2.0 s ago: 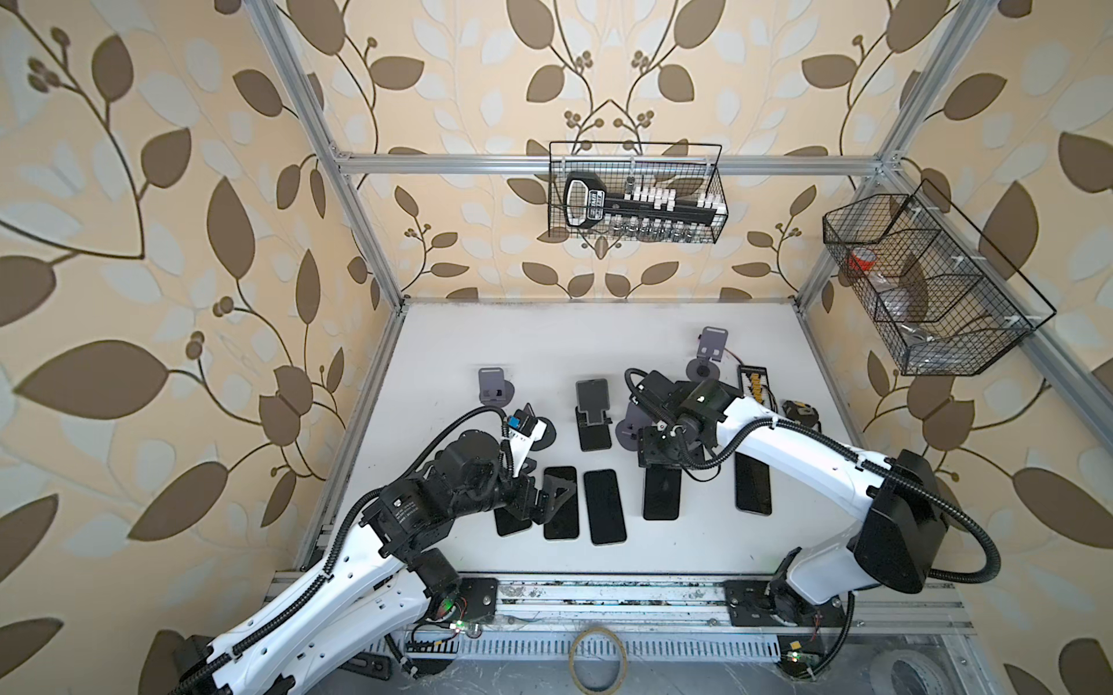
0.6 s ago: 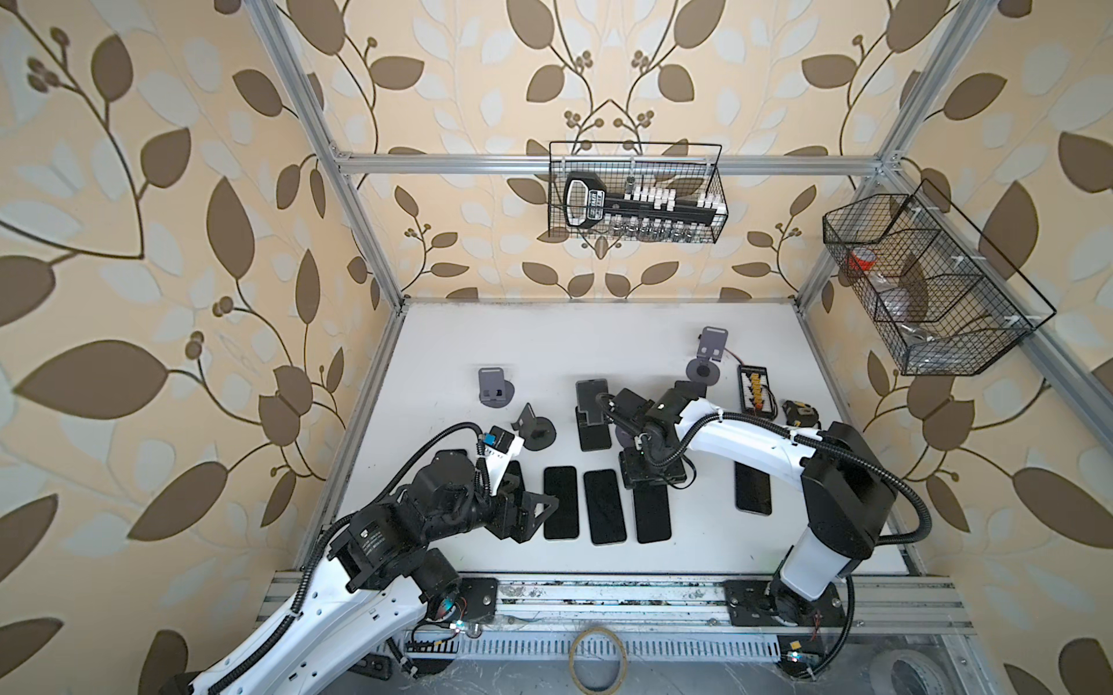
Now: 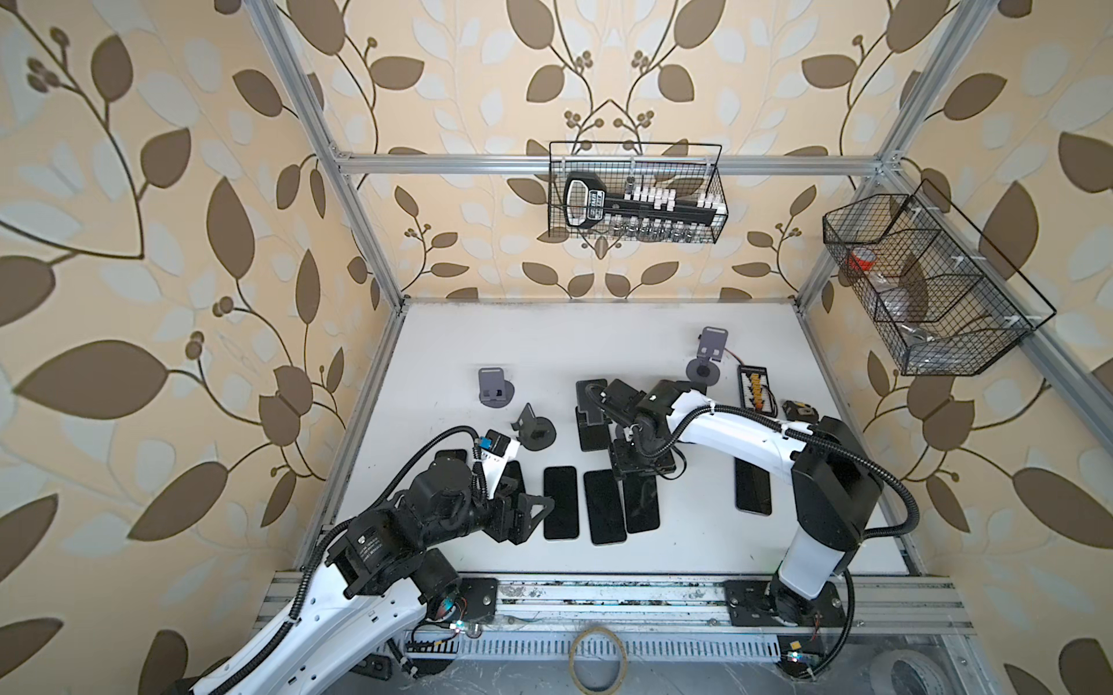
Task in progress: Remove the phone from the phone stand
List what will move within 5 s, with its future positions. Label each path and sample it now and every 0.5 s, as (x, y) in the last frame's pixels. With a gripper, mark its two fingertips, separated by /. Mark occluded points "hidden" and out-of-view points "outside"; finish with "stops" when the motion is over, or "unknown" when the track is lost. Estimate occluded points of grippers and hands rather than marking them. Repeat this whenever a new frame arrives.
robot's left gripper: (518, 485)/(552, 504) (518, 486)/(552, 503) (526, 479)/(560, 496) (536, 480)/(570, 500) (541, 479)/(573, 504) (552, 469)/(586, 494) (556, 464)/(591, 487) (556, 462)/(592, 484) (554, 459)/(590, 482) (551, 459)/(586, 482) (526, 432)/(567, 457)
robot's right gripper: (618, 478)/(651, 474) (623, 478)/(656, 474) (622, 481)/(654, 475) (625, 478)/(657, 473) (630, 478)/(662, 474) (629, 480)/(660, 477) (631, 484)/(663, 481) (631, 483)/(664, 480) (630, 482)/(666, 479) (624, 483)/(668, 480) (623, 459)/(668, 455)

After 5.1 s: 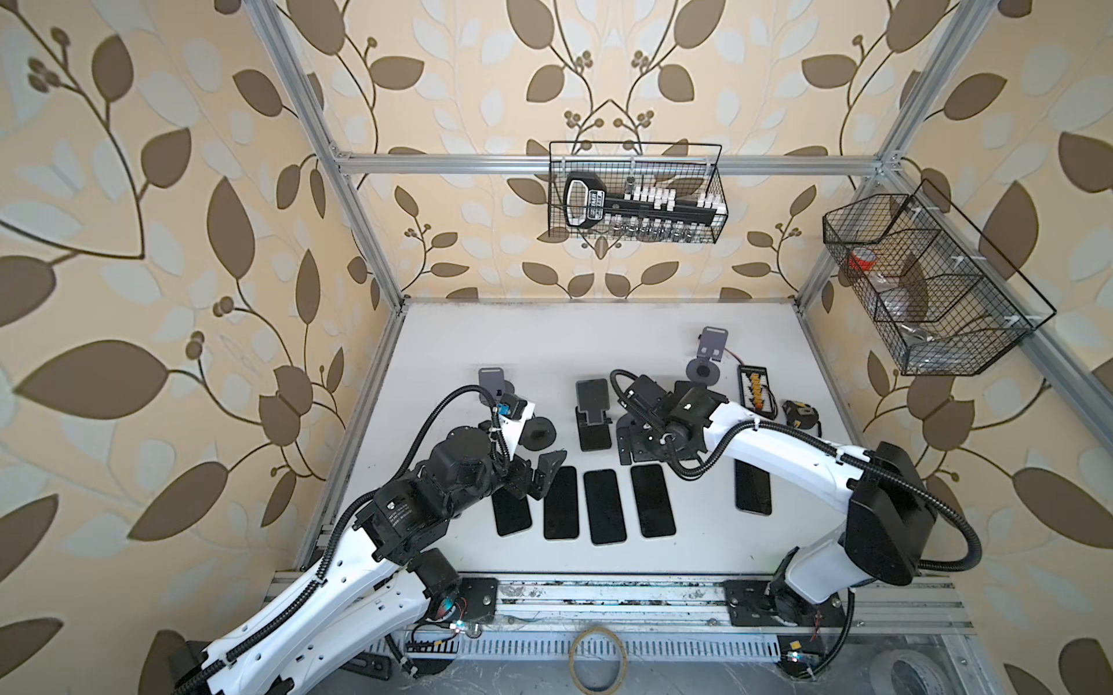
robot's left gripper: (522, 429)/(564, 454) (492, 398)/(541, 415) (423, 364)/(478, 360) (399, 413)/(447, 398) (411, 428)/(456, 413) (424, 425)/(468, 413) (433, 418)/(476, 409) (438, 418)/(480, 410) (444, 414)/(485, 407) stops
robot's right gripper: (623, 453)/(669, 450) (631, 380)/(680, 381) (759, 302)/(805, 327) (787, 408)/(825, 440) (765, 401)/(807, 421) (754, 398)/(797, 411) (746, 396)/(789, 405) (740, 396)/(783, 404) (737, 397)/(779, 403) (727, 394)/(770, 396) (727, 394)/(770, 397)

